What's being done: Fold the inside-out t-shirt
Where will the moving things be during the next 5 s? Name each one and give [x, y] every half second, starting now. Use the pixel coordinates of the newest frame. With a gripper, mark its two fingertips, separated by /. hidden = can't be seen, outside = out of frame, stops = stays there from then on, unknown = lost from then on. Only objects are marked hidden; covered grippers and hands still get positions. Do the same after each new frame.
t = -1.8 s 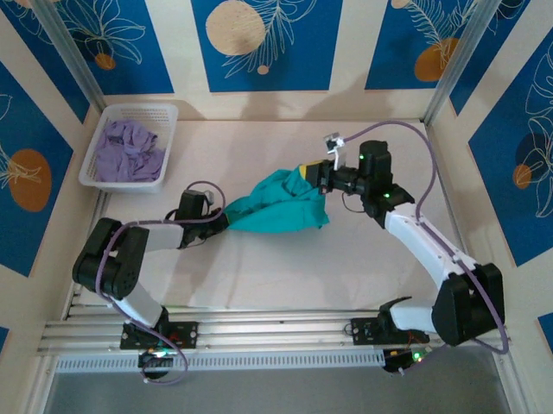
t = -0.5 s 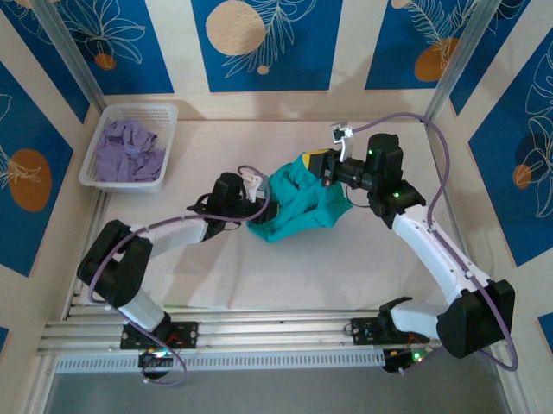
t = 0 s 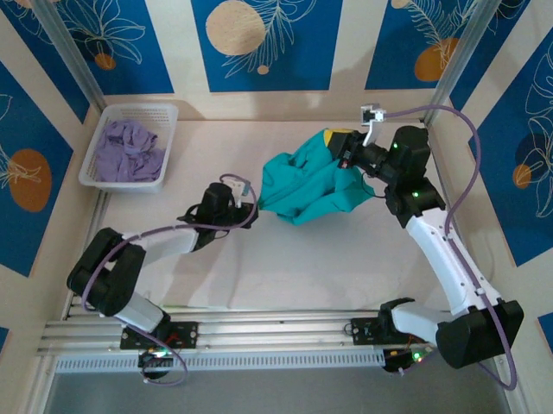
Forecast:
teal t-shirt: [314, 182] [308, 202] [304, 216] [306, 218] [307, 228] [308, 228] [309, 224] [296, 214] [278, 207] [276, 209] [284, 217]
robot's left gripper: [257, 208]/[257, 208] [236, 208]/[248, 210] [262, 194]/[273, 195] [251, 207]/[251, 207] [237, 208]/[253, 211] [266, 198]/[280, 209] [285, 205]/[285, 205] [253, 161]/[253, 161] [229, 153]/[229, 153] [216, 150]/[216, 150] [249, 167]/[249, 167]
robot's right gripper: [327, 132]/[327, 132] [304, 158]/[304, 158] [298, 184]/[298, 184] [317, 166]/[317, 166] [313, 198]/[313, 198] [314, 199]/[314, 199] [317, 193]/[317, 193] [325, 167]/[325, 167] [300, 167]/[300, 167] [304, 158]/[304, 158] [294, 185]/[294, 184]

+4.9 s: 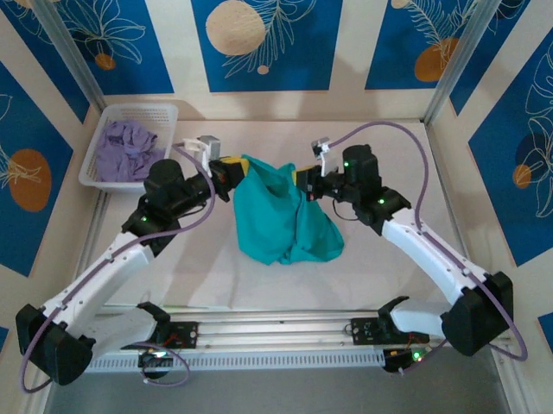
teal t-shirt: [284, 215] [282, 223] [282, 227] [282, 226] [282, 223] [284, 227] stops
robot's left gripper: [245, 160]/[245, 160] [254, 184]/[254, 184] [254, 184]/[254, 184] [254, 185]/[254, 185] [240, 183]/[240, 183] [238, 195]/[249, 199] [269, 204]/[279, 212] [271, 192]/[278, 197] [283, 199]/[283, 199] [283, 205]/[283, 205] [276, 199]/[276, 199]
robot's right gripper: [294, 173]/[294, 173] [297, 210]/[305, 204] [279, 220]/[287, 212] [272, 201]/[279, 195] [288, 187]/[288, 187] [287, 193]/[287, 193] [289, 191]/[289, 191] [291, 191]/[291, 191] [299, 192]/[299, 192] [306, 191]/[313, 189] [288, 219]/[298, 212]

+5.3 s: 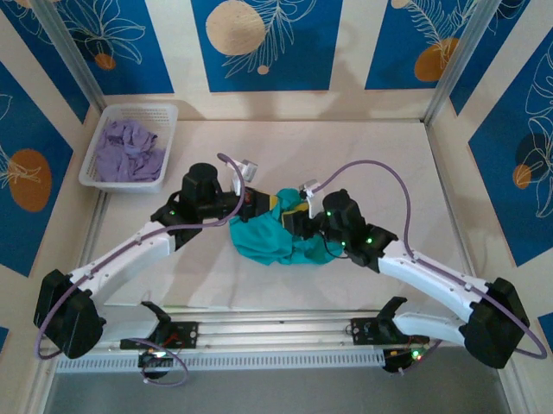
robot's left gripper: [276, 199]/[276, 199] [256, 188]/[256, 188] [246, 195]/[254, 196] [260, 212]/[263, 215] [273, 213]/[275, 215] [270, 200]/[279, 203] [278, 199]/[280, 200] [270, 194]/[270, 194] [280, 205]/[280, 205] stops
robot's right gripper: [284, 214]/[293, 209] [290, 208]/[290, 208] [287, 212]/[287, 212] [289, 208]/[289, 208] [290, 207]/[290, 207] [290, 207]/[290, 207] [290, 207]/[290, 207] [297, 203]/[297, 203] [295, 192]/[297, 191] [307, 198]/[315, 194] [293, 213]/[298, 206]

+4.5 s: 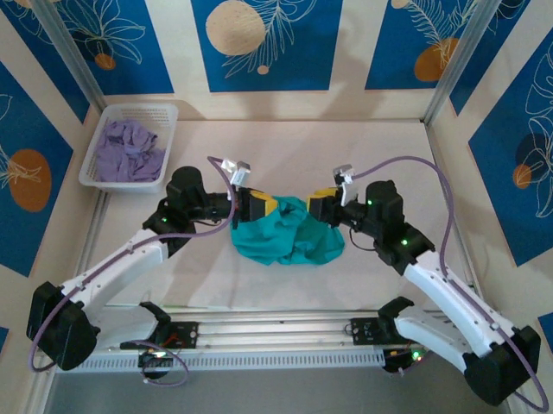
robot's left gripper: [276, 204]/[276, 204] [276, 203]/[276, 203] [277, 203]/[277, 203] [277, 203]/[277, 203] [277, 203]/[277, 203] [274, 203]/[274, 203] [273, 202]/[273, 202] [272, 201]/[272, 201] [272, 200]/[272, 200] [251, 190]/[251, 190] [249, 201]/[260, 206]
robot's right gripper: [307, 198]/[315, 193] [293, 212]/[298, 206] [283, 224]/[288, 216] [289, 211]/[295, 205] [289, 210]/[290, 209] [312, 194]/[312, 194] [285, 218]/[291, 212] [280, 207]/[287, 201] [280, 205]/[280, 205] [304, 192]/[304, 192] [296, 196]/[296, 196]

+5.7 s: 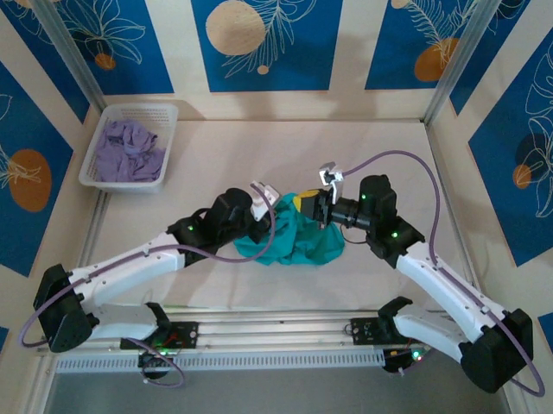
robot's left gripper: [273, 210]/[273, 210] [282, 218]/[282, 218] [267, 197]/[267, 197] [266, 198]/[266, 198] [267, 198]/[267, 198] [259, 188]/[265, 197] [258, 199]/[268, 213] [264, 194]/[276, 208] [255, 199]/[263, 224] [279, 206]/[279, 221] [264, 214]/[264, 214]
robot's right gripper: [294, 198]/[294, 198] [297, 197]/[299, 196] [293, 205]/[300, 197] [271, 220]/[274, 210] [272, 216]/[273, 211] [272, 201]/[272, 201] [272, 196]/[272, 196] [275, 198]/[275, 198] [284, 215]/[284, 215] [283, 222]/[283, 222] [305, 198]/[313, 196]

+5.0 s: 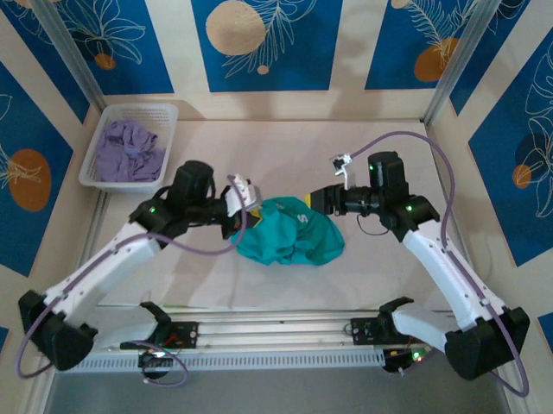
teal t-shirt: [286, 232] [285, 231] [285, 230] [284, 229] [286, 232] [286, 232] [286, 233] [287, 234] [288, 231] [282, 220] [276, 209]
robot's left gripper: [264, 214]/[264, 214] [258, 207]/[258, 207] [257, 207]/[257, 207] [245, 214]/[245, 214] [237, 229]/[241, 231] [239, 211]/[250, 214] [224, 223]/[241, 221] [232, 231]/[243, 229] [245, 225]/[245, 225] [241, 161]/[241, 161] [224, 216]/[240, 216]
robot's right gripper: [305, 198]/[313, 195] [286, 226]/[294, 223] [275, 224]/[277, 223] [283, 212]/[283, 212] [285, 220]/[285, 220] [299, 211]/[299, 211] [322, 231]/[334, 232] [259, 200]/[274, 193] [264, 189]/[264, 189] [309, 124]/[310, 124] [288, 215]/[301, 207]

